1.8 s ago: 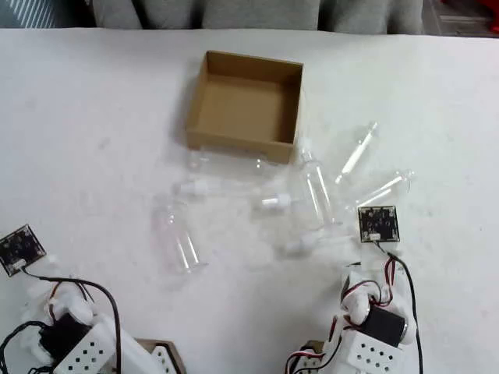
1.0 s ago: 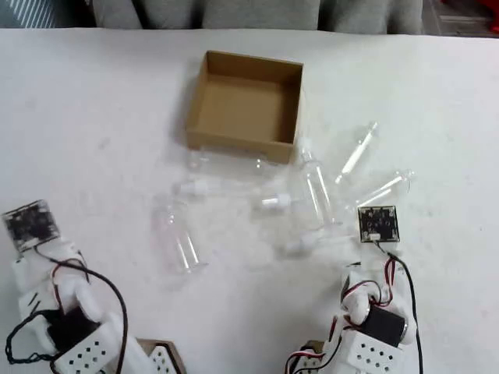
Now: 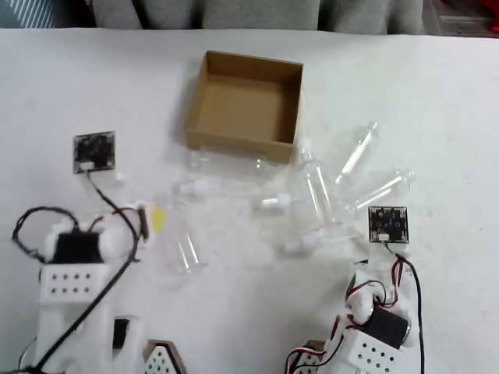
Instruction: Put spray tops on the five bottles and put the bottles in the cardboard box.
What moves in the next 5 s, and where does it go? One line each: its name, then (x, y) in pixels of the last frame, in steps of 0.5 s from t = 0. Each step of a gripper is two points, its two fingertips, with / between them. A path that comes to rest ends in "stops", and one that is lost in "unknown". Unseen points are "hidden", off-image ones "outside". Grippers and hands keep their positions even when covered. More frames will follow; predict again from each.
clear plastic bottle: (179, 236) (179, 236) (179, 236) (179, 236) (172, 239) (165, 242) (163, 246) (162, 250) (161, 250) stops
left gripper: (109, 221)/(164, 218) (150, 229)/(214, 225) (153, 226)/(206, 218) (155, 222)/(198, 211) (156, 223)/(193, 219) (157, 224)/(189, 227) (155, 224)/(198, 232) (154, 223)/(208, 238) (153, 225)/(201, 236) (155, 223)/(194, 235) (153, 224)/(194, 237)

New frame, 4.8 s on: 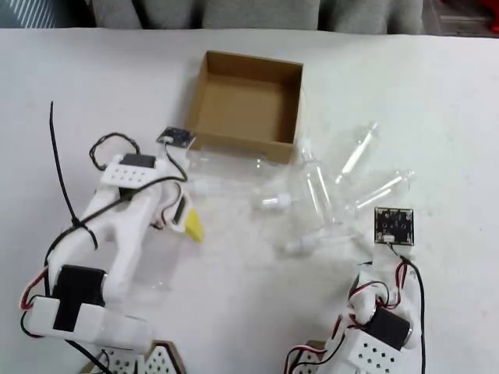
clear plastic bottle: (161, 252) (153, 246) (140, 236) (121, 224) (111, 217) (109, 214) (108, 212) (108, 212) (108, 212) (108, 212) (125, 194)
left gripper: (156, 226)/(200, 241) (148, 222)/(185, 231) (132, 216)/(165, 217) (109, 207)/(143, 202) (98, 201)/(132, 194) (95, 197)/(129, 192) (94, 196)/(128, 190) (94, 196)/(128, 190) (94, 196)/(128, 190) (94, 196)/(128, 190) (114, 173)/(151, 170)
right gripper: (365, 263)/(373, 263) (363, 258)/(372, 257) (344, 250)/(352, 247) (286, 242)/(290, 232) (228, 234)/(224, 213) (205, 219)/(199, 192) (195, 209)/(191, 182) (194, 203)/(191, 182) (194, 196)/(192, 184) (202, 176)/(204, 166) (285, 123)/(294, 118)

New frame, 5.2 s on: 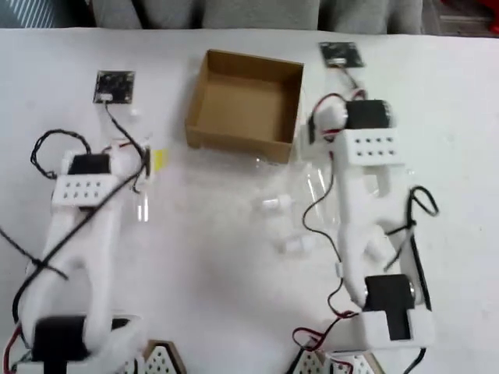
clear plastic bottle: (136, 182) (204, 158) (224, 175) (221, 191) (221, 191) (219, 190) stops
white spray top: hidden (376, 95) (355, 47) (266, 27) (253, 30) (241, 44) (229, 59) (216, 73) (212, 113) (218, 143) (221, 148)
left gripper: (126, 158)/(166, 157) (195, 139)/(238, 145) (216, 143)/(254, 164) (211, 162)/(249, 184) (211, 163)/(249, 185) (209, 162)/(247, 183) (207, 161)/(245, 182) stops
right gripper: (329, 103)/(339, 101) (365, 86)/(384, 89) (342, 24)/(374, 34) (248, 0)/(283, 0) (235, 5)/(267, 5) (222, 22)/(253, 21) (210, 39)/(240, 36) (197, 58)/(226, 54) (194, 103)/(221, 97) (198, 135)/(233, 121) (229, 146)/(266, 131)

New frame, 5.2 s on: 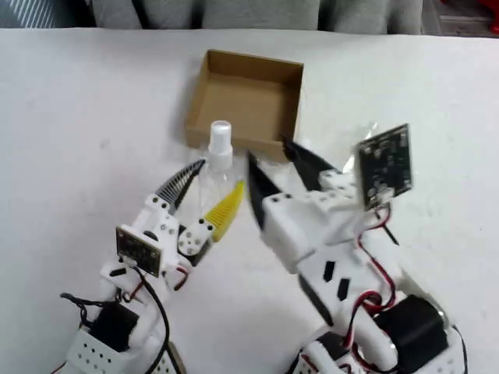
clear plastic bottle: (217, 189) (185, 157) (205, 125) (246, 140) (247, 149) (240, 134) (226, 103) (221, 85) (215, 67) (218, 69) (219, 70)
white spray top: (221, 148) (172, 116) (190, 72) (247, 90) (239, 103) (224, 94) (210, 62) (209, 43) (207, 24) (210, 28) (212, 30)
left gripper: (205, 160)/(243, 181) (159, 126)/(208, 139) (179, 92)/(226, 104) (232, 109)/(273, 125) (227, 118)/(270, 135) (213, 107)/(260, 120) (200, 78)/(245, 84) (199, 60)/(239, 65) (198, 42)/(232, 45) (201, 44)/(234, 47) (204, 45)/(236, 49)
right gripper: (249, 151)/(282, 136) (285, 185)/(293, 185) (243, 198)/(250, 195) (235, 198)/(245, 190) (243, 193)/(254, 183) (244, 202)/(254, 194) (251, 213)/(259, 212) (262, 212)/(269, 210) (273, 210)/(280, 209) stops

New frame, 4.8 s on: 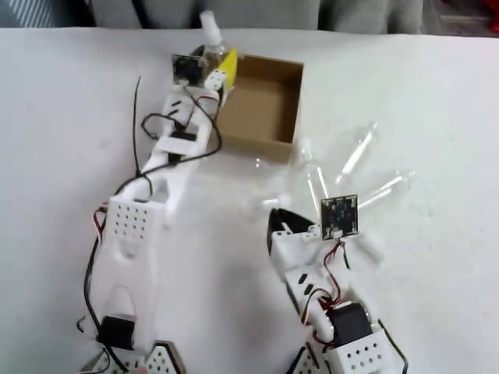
left gripper: (203, 45)/(235, 48) (204, 45)/(236, 51) (203, 45)/(236, 52) (201, 47)/(244, 64) (197, 55)/(255, 86) (190, 71)/(249, 96) (183, 87)/(242, 105) (187, 143)/(211, 151) (205, 166)/(213, 180) (223, 161)/(227, 183) (241, 158)/(244, 187)
right gripper: (273, 209)/(280, 209) (273, 209)/(280, 209) (273, 209)/(280, 209) (273, 209)/(280, 209) (273, 209)/(280, 209) (273, 209)/(280, 209) (273, 209)/(280, 209) (303, 193)/(310, 192) (332, 180)/(338, 181) (338, 179)/(344, 180) (338, 179)/(344, 180)

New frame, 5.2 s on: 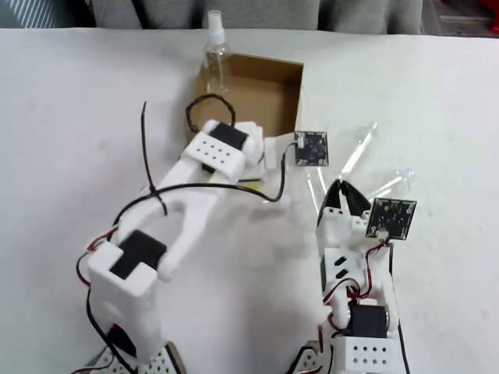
clear plastic bottle: (232, 164) (232, 164) (232, 164) (232, 164) (232, 164) (232, 168) (233, 181) (233, 186) (231, 191) (228, 197) (227, 199)
left gripper: (247, 158)/(249, 188) (243, 156)/(247, 182) (242, 158)/(240, 197) (239, 154)/(238, 193) (238, 151)/(238, 186) (240, 148)/(238, 185) (243, 161)/(235, 211) (238, 169)/(237, 225) (229, 175)/(235, 237) (220, 182)/(232, 249) (218, 182)/(231, 249)
right gripper: (338, 179)/(344, 180) (324, 186)/(331, 186) stops

